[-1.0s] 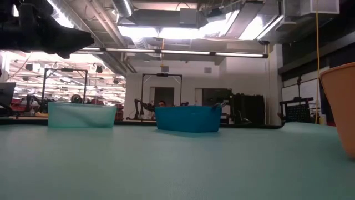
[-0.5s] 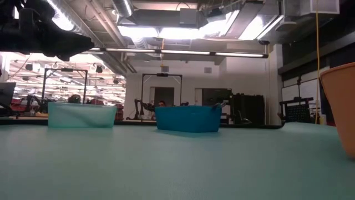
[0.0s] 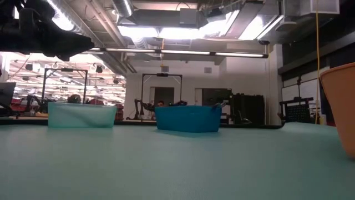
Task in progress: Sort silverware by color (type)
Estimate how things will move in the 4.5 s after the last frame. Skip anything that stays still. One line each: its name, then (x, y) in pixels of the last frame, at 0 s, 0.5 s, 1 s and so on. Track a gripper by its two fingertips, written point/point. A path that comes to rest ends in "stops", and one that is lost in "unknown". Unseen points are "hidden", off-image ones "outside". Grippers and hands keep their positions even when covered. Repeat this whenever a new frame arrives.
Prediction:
robot's right gripper: outside outside/(288, 1) (295, 3)/(289, 8) (288, 21)/(283, 26) (279, 40)/(275, 44) (275, 57)/(271, 60) (277, 65)/(273, 67) stops

